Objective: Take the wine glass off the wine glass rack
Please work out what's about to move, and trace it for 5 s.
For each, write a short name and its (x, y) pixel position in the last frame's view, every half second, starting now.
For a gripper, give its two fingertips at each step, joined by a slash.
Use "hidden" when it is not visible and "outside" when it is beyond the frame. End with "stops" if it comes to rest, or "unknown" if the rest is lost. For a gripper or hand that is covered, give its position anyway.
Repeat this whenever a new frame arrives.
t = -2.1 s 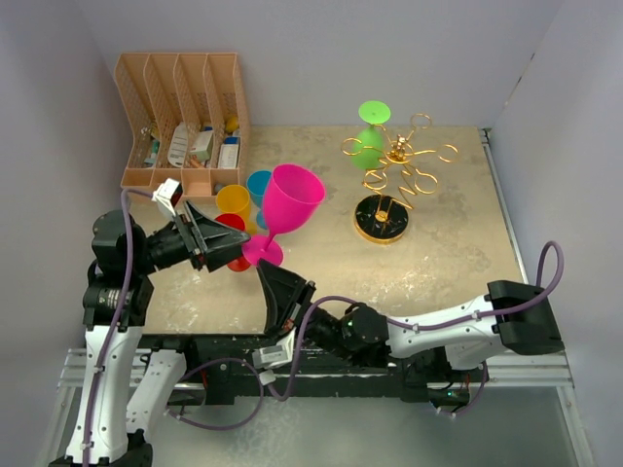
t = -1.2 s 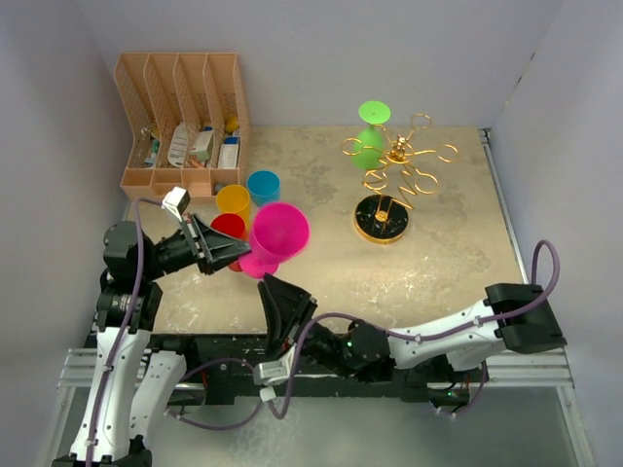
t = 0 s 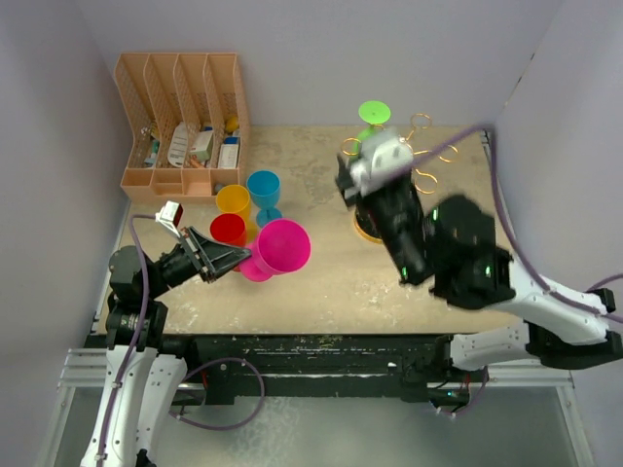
pink plastic wine glass: (277, 249) (278, 249) (279, 247) (280, 244) (281, 241) (277, 235) (271, 233) stops
robot's left gripper: (250, 250)/(250, 250) (250, 252)/(250, 252) (250, 250)/(250, 250) (250, 247)/(250, 247) (250, 247)/(250, 247) (223, 245)/(234, 233) (178, 256)/(196, 243) (177, 258)/(196, 245) (178, 262)/(197, 250) (179, 263)/(198, 250) (184, 260)/(203, 247)
robot's right gripper: (339, 151)/(364, 137) (302, 174)/(313, 159) (316, 217)/(323, 204) (305, 217)/(311, 206) (296, 222)/(301, 215) (293, 216)/(293, 216) (284, 214)/(284, 214) (282, 217)/(282, 217) (279, 219)/(281, 218) (274, 213)/(278, 209) (278, 155)/(289, 148)

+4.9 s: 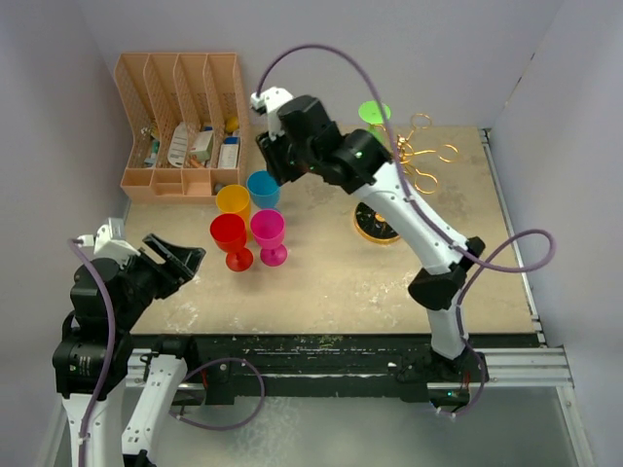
green plastic wine glass: (370, 136) (370, 136) (370, 136) (370, 136) (370, 136) (367, 138) (369, 137) (372, 138) (373, 138) (378, 129) (384, 135)
robot's left gripper: (183, 262)/(202, 249) (187, 252)/(206, 240) (190, 251)/(208, 239) (191, 250)/(209, 238) (192, 252)/(211, 240) (192, 252)/(211, 240) (192, 253)/(211, 241) stops
robot's right gripper: (271, 170)/(283, 162) (374, 84)/(384, 87) (397, 95)/(405, 101) (395, 103)/(402, 108) (384, 110)/(390, 114) (378, 113)/(385, 117) (380, 111)/(385, 114) (380, 106)/(383, 108) (375, 106)/(378, 108) (373, 109)/(373, 109) (383, 115)/(383, 115)

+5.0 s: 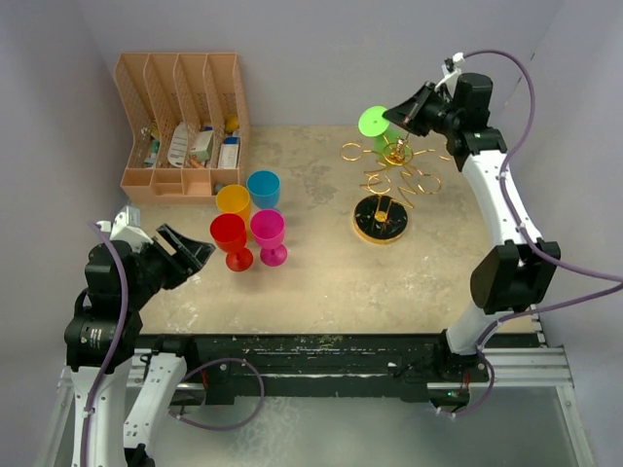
green plastic wine glass: (385, 135) (395, 132) (394, 95) (350, 93) (319, 161) (298, 194) (284, 201) (275, 208) (272, 215) (270, 227) (274, 237)
robot's left gripper: (194, 257)/(212, 245) (193, 258)/(212, 246) (195, 258)/(214, 246) (207, 251)/(223, 236) (225, 239)/(228, 223) (243, 251)/(239, 232) (245, 251)/(241, 234) (247, 250)/(244, 239) (246, 244)/(246, 244) stops
robot's right gripper: (385, 115)/(385, 115) (397, 109)/(397, 109) (393, 78)/(393, 78) (329, 122)/(329, 122) (292, 241)/(292, 241) (277, 244)/(277, 244) (265, 254)/(265, 254) (255, 265)/(255, 265) (252, 269)/(252, 269) (277, 280)/(284, 266) (300, 241)/(319, 217)

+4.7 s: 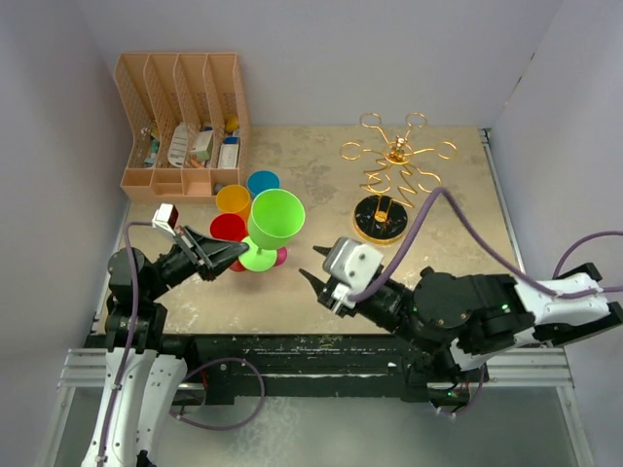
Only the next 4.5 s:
green plastic wine glass: (273, 227) (275, 246) (277, 256) (277, 254) (276, 254) (269, 262) (262, 270) stops
robot's left gripper: (247, 244)/(247, 244) (242, 252)/(242, 252) (241, 253)/(241, 253) (241, 252)/(241, 252) (212, 252)/(219, 244) (155, 287)/(165, 274) (160, 291)/(170, 278) (161, 291)/(171, 278) stops
robot's right gripper: (299, 266)/(311, 247) (304, 219)/(324, 201) (314, 218)/(332, 202) (295, 238)/(309, 221) (303, 232)/(303, 232) (289, 251)/(289, 251) (276, 256)/(276, 256) (272, 250)/(272, 250) (264, 249)/(270, 244) (264, 226)/(280, 212)

